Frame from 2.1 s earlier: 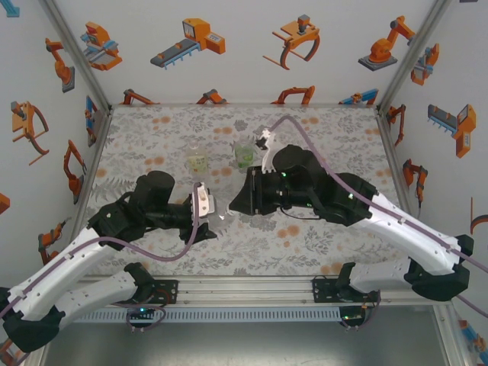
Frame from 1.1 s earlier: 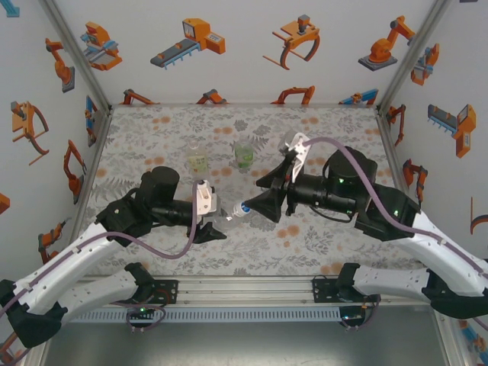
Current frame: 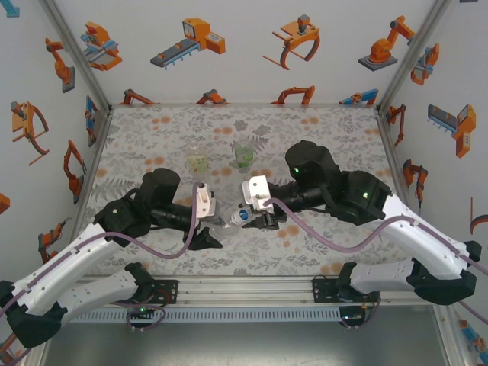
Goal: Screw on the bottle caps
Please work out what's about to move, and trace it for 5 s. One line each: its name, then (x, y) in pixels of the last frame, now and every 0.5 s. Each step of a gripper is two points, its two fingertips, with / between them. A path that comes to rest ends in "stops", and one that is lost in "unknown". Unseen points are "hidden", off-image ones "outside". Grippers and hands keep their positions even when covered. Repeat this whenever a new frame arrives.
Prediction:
clear plastic bottle: (226, 223) (225, 223) (222, 219) (221, 215) (223, 219) (224, 221) (222, 224) (221, 220) (223, 219) stops
blue and white bottle cap: (242, 216) (239, 217) (236, 210) (236, 206) (238, 210) (238, 213) (236, 215) (235, 212) (237, 210) stops
robot's left gripper: (230, 222)/(228, 241) (229, 222)/(227, 241) (222, 217)/(224, 235) (226, 211)/(227, 229) (228, 217)/(227, 236) (228, 219)/(226, 238) (228, 221)/(226, 240) (226, 218)/(226, 236) (227, 213)/(228, 231) (230, 215)/(230, 233) (232, 218)/(230, 237)
robot's right gripper: (236, 225)/(232, 206) (232, 218)/(231, 206) (236, 193)/(243, 195) (227, 182)/(244, 183) (235, 211)/(238, 184) (234, 222)/(229, 201) (229, 221)/(225, 207) (227, 200)/(231, 193) (239, 186)/(248, 190) (233, 181)/(243, 175) (241, 217)/(240, 192)

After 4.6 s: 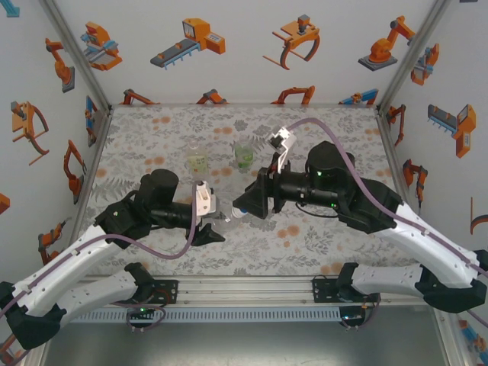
robot's right gripper: (234, 185)/(244, 175) (241, 220)/(239, 195) (236, 222)/(233, 201) (234, 218)/(232, 200) (232, 216)/(230, 203) (227, 206)/(229, 196) (240, 183)/(248, 184) (239, 176)/(253, 173) (238, 207)/(242, 183) (234, 215)/(234, 197) (232, 209)/(233, 197)

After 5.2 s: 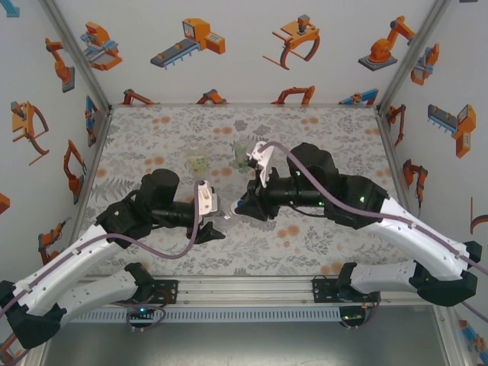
clear plastic bottle: (225, 217) (225, 211) (226, 216) (226, 220) (226, 222) (226, 222) (224, 216) (223, 212) (240, 207) (287, 178) (310, 156)
blue and white bottle cap: (238, 207) (240, 200) (240, 207) (241, 212) (242, 214) (241, 214) (239, 207) (238, 201) (257, 194) (304, 164) hidden
robot's left gripper: (231, 213)/(231, 232) (229, 207)/(231, 224) (230, 213)/(231, 231) (232, 219)/(230, 238) (233, 220)/(231, 239) (233, 221)/(230, 239) (228, 213)/(229, 231) (226, 206)/(228, 224) (223, 197)/(228, 228) (211, 187)/(225, 216) (197, 186)/(216, 209)
robot's right gripper: (231, 195)/(236, 187) (246, 179)/(253, 182) (233, 178)/(244, 170) (235, 220)/(235, 199) (234, 219)/(233, 202) (233, 216)/(232, 203) (233, 191)/(240, 185) (244, 181)/(251, 185) (255, 178)/(264, 182) (306, 145)/(316, 149) (311, 123)/(320, 124)

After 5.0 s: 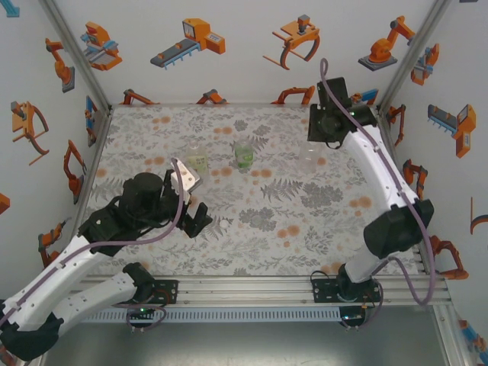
clear plastic bottle: (310, 156) (294, 135) stops
bottle with green label: (244, 154) (244, 154) (244, 154) (244, 154) (244, 154) (244, 154) (244, 154) (246, 155) (248, 165) (236, 193) (224, 202)
robot's left gripper: (197, 186)/(216, 209) (188, 188)/(209, 211) (188, 189)/(208, 211) (188, 188)/(208, 211) (186, 190)/(206, 212) (184, 193)/(204, 214) (180, 192)/(201, 212) (182, 193)/(203, 213) (194, 190)/(211, 213) (204, 187)/(218, 218) (229, 199)/(233, 224)
robot's right gripper: (311, 123)/(320, 124) (293, 106)/(302, 105) (291, 110)/(300, 110) (291, 104)/(302, 104) (269, 114)/(285, 112) (235, 136)/(255, 129) (233, 140)/(250, 135) (236, 139)/(249, 136) (240, 145)/(253, 140) (229, 189)/(233, 177) (215, 200)/(215, 185)

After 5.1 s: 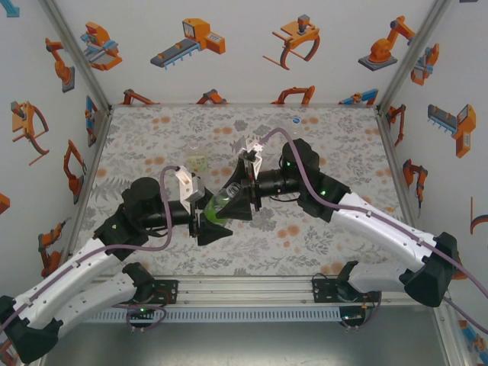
bottle with green label: (222, 204) (220, 204) (208, 205) (202, 206) (196, 206) (192, 208) stops
robot's left gripper: (229, 201)/(232, 223) (229, 202)/(231, 220) (213, 200)/(219, 217) (205, 200)/(212, 216) (201, 200)/(208, 217) (198, 202)/(205, 218) stops
robot's right gripper: (215, 200)/(214, 185) (215, 200)/(215, 184) (225, 182)/(234, 165) (240, 173)/(254, 167) (246, 191)/(259, 190) (241, 201)/(254, 200) (243, 203)/(256, 202) (246, 204)/(258, 203) stops

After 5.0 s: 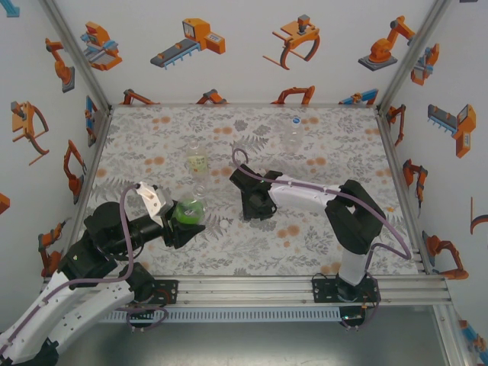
robot's left gripper: (195, 202)/(203, 218) (195, 202)/(203, 217) (195, 202)/(203, 217) (195, 202)/(203, 217) (195, 202)/(203, 217) (195, 201)/(203, 217) (201, 199)/(209, 214) (205, 197)/(213, 212) (201, 198)/(209, 213) stops
robot's right gripper: (248, 207)/(259, 207) (249, 207)/(258, 207) (248, 207)/(259, 207) (248, 208)/(259, 207) (248, 209)/(258, 208) (250, 209)/(256, 210) (259, 207)/(267, 210) (261, 202)/(273, 204) (249, 209)/(263, 208) (251, 217)/(263, 216) (251, 214)/(262, 214)

